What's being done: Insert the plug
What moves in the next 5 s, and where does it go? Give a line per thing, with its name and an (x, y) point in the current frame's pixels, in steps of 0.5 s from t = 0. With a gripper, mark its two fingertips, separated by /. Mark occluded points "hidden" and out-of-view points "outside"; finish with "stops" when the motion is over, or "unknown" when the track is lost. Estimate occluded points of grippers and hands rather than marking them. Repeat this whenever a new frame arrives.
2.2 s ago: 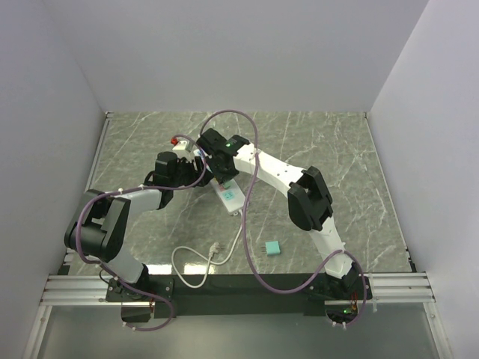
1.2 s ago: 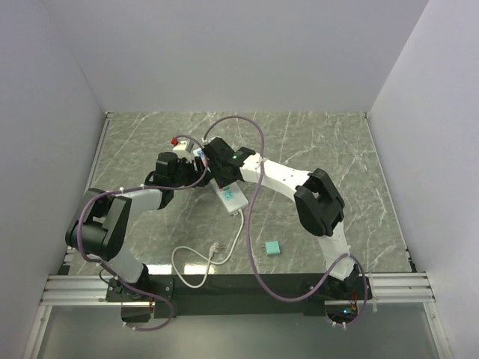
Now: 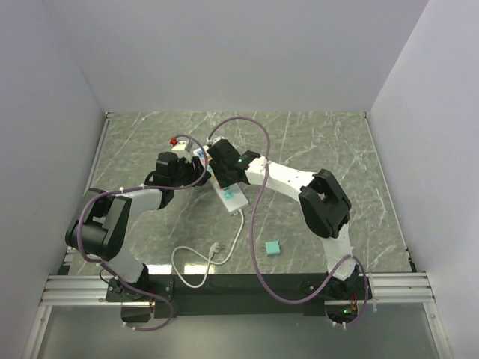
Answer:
teal plug adapter: (272, 248) (272, 248) (272, 248) (272, 248) (272, 248) (272, 248) (272, 248) (272, 248) (271, 242) (268, 226) (257, 201)
robot's left gripper: (200, 174)/(210, 174) (197, 173)/(210, 173) (196, 173)/(208, 174) (220, 180)/(232, 186) (250, 218)/(260, 231) (266, 232)/(273, 248) (269, 238)/(276, 254) (267, 241)/(274, 256) (268, 243)/(272, 253) (263, 221)/(269, 230) (253, 199)/(259, 208)
robot's right gripper: (222, 185)/(228, 182) (221, 197)/(233, 191) (225, 195)/(243, 186) (249, 184)/(269, 179) (268, 189)/(287, 184) (276, 195)/(295, 191) (276, 197)/(295, 192) (275, 197)/(295, 193) (274, 197)/(294, 193) (278, 191)/(297, 189) (266, 193)/(281, 191)

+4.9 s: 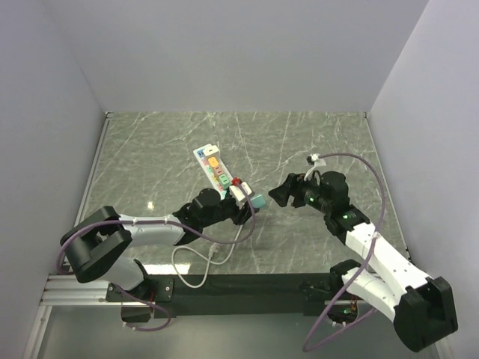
teal plug adapter: (257, 202) (256, 198) (257, 198) (258, 196) (258, 196) (260, 195) (263, 191) (259, 188) (246, 182) (234, 182) (230, 185)
robot's left gripper: (253, 199)/(259, 208) (253, 195)/(258, 205) (255, 196)/(260, 206) (256, 194)/(261, 204) (255, 192)/(261, 202) (252, 187)/(262, 203) (233, 183)/(245, 199) (210, 167)/(226, 173) stops
robot's right gripper: (269, 192)/(284, 189) (260, 197)/(271, 194) (258, 195)/(267, 192) (258, 196)/(263, 194) (259, 194)/(263, 193) (261, 191)/(265, 190) (268, 185)/(273, 184) (257, 185)/(262, 182) (242, 180)/(248, 177) (230, 186)/(236, 182) (226, 189)/(232, 185)

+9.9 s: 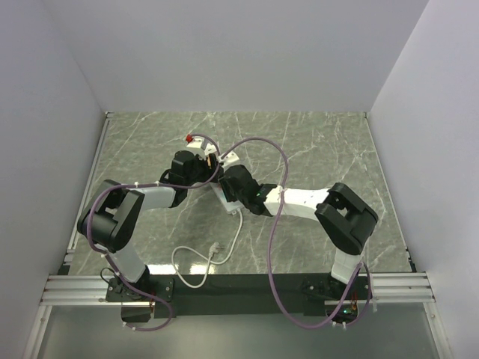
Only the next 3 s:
robot's left gripper: (210, 168)/(224, 170) (210, 168)/(224, 170) (210, 168)/(224, 170) (209, 168)/(223, 170) (207, 168)/(223, 170) (200, 162)/(220, 164) (165, 156)/(186, 150)
robot's right gripper: (225, 190)/(231, 187) (225, 191)/(231, 187) (223, 192)/(229, 189) (221, 194)/(228, 191) (221, 194)/(229, 191) (227, 198)/(242, 191) (268, 166)/(285, 164)

